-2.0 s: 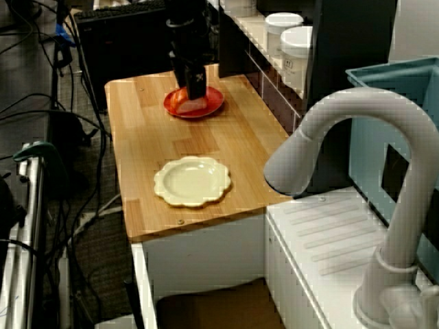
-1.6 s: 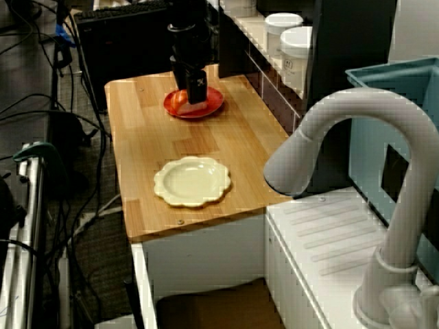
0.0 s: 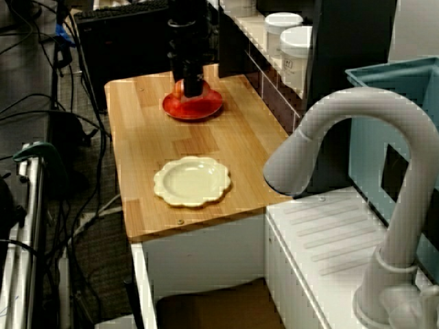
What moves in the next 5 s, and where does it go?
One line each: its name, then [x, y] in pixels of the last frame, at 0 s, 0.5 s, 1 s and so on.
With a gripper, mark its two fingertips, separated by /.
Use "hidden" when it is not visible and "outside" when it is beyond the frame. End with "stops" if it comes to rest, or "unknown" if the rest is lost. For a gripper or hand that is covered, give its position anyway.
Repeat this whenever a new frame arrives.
toy salmon sushi: [191, 90] [193, 92] [184, 100] [183, 124] [182, 146] [180, 166] [179, 175] [182, 172] [188, 173] stops
black robot gripper: [193, 95]/[183, 83] [196, 97]/[185, 84] [186, 106]/[177, 90] [184, 133]/[175, 113] [182, 155]/[173, 133] [178, 173]/[170, 150] [176, 178]/[168, 154] [176, 165]/[168, 143] [175, 157]/[166, 138] [178, 140]/[169, 123] [175, 147]/[167, 129]

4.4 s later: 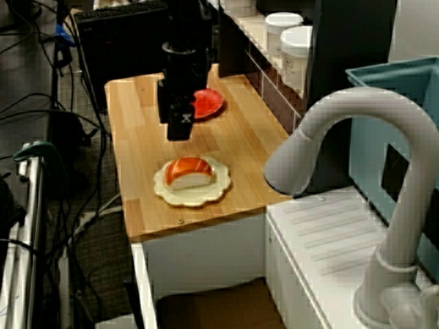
toy salmon sushi: [188, 173] [188, 173] [188, 173] [188, 173] [188, 173] [188, 173] [188, 173] [188, 173] [188, 173] [197, 180] [196, 179]
black robot gripper: [178, 139]/[169, 122] [175, 145]/[168, 128] [179, 159]/[172, 140] [187, 168]/[181, 146] [178, 157]/[174, 143] [176, 136]/[173, 125] [172, 119]/[171, 109] [179, 148]/[177, 138] [170, 183]/[171, 169] [170, 196]/[170, 179] [179, 194]/[176, 174]

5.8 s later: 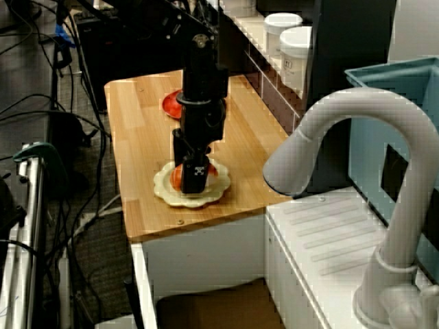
toy salmon sushi: [194, 177] [195, 176] [182, 147] [174, 115] [171, 91] [171, 73] [177, 71] [185, 89] [186, 100] stops
black robot gripper: [193, 191]/[185, 167] [198, 191]/[189, 165] [186, 161]/[178, 137] [178, 128]/[169, 106] [175, 103]/[165, 84] [175, 85]/[165, 69] [182, 83]/[171, 67] [191, 93]/[180, 78] [195, 96]/[184, 84] [195, 99]/[187, 87] [197, 101]/[192, 91]

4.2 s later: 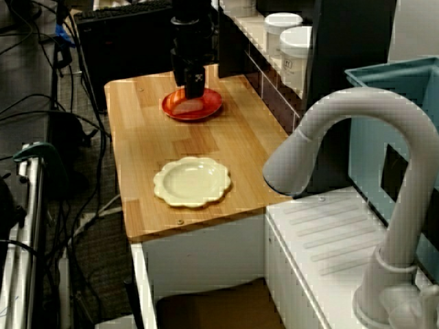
black robot gripper: [195, 97]/[184, 84] [195, 100]/[188, 89] [198, 101]/[194, 92] [194, 99]/[194, 92] [186, 97]/[187, 90] [178, 95]/[180, 88] [171, 99]/[165, 95] [154, 85]/[153, 79] [146, 66]/[139, 60] [152, 68]/[136, 59] [158, 74]/[137, 63]

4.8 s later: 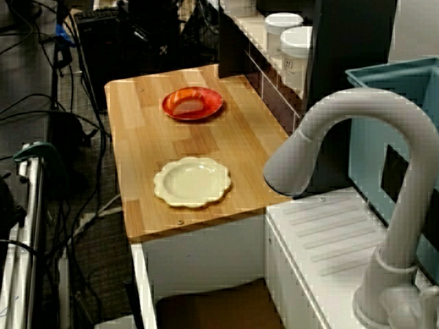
toy salmon sushi: [185, 101] [185, 101] [185, 101] [185, 101] [185, 101] [185, 101] [185, 101] [184, 102] [183, 104] [191, 92] [192, 87]
black robot gripper: [155, 69]/[134, 59] [162, 82]/[143, 70] [170, 94]/[152, 80] [174, 98]/[158, 84] [176, 95]/[163, 83] [180, 94]/[169, 84] [194, 103]/[181, 89] [200, 112]/[188, 94] [198, 116]/[188, 97] [207, 106]/[197, 88] [209, 101]/[199, 83]

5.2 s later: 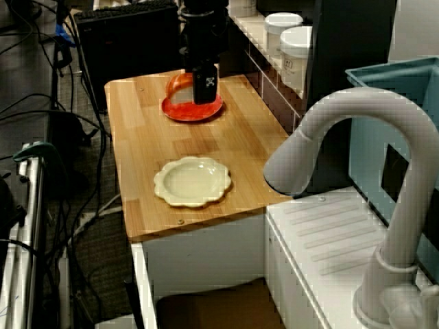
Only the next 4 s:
toy salmon sushi: [187, 88] [177, 106] [180, 127] [185, 156] [192, 177] [193, 176] [190, 171] [191, 173] [191, 176]
black robot gripper: [205, 102]/[195, 84] [196, 122]/[186, 101] [200, 146]/[190, 123] [200, 172]/[191, 149] [200, 180]/[191, 159] [195, 182]/[186, 158] [189, 166]/[180, 144] [184, 139]/[175, 121] [179, 112]/[169, 97]

